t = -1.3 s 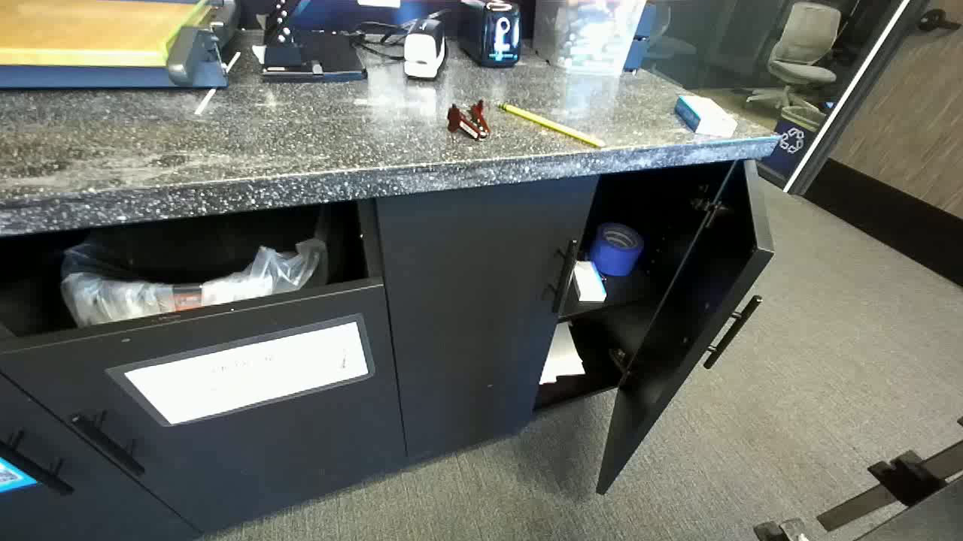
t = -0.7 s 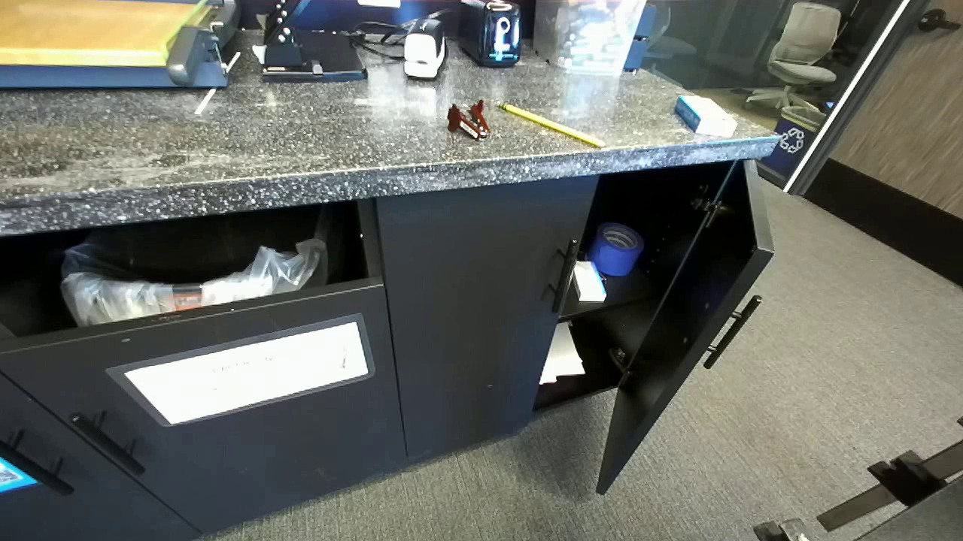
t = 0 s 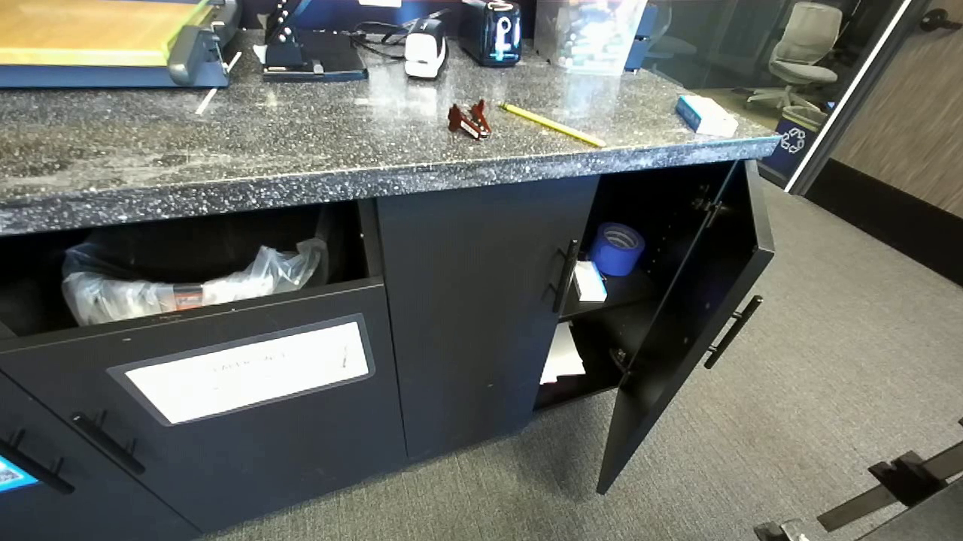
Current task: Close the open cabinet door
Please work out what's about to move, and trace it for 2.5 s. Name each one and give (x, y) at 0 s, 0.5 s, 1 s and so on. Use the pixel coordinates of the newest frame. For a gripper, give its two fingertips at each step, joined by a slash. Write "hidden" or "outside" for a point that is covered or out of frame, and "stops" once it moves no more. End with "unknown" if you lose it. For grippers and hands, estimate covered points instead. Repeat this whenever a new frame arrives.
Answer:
black cabinet door: (686, 326) (686, 326) (678, 324) (659, 319) (640, 308) (627, 293)
black robot gripper: outside outside (764, 287)/(774, 280) (691, 253)/(702, 254) (632, 231)/(640, 235) (625, 257)/(632, 265)

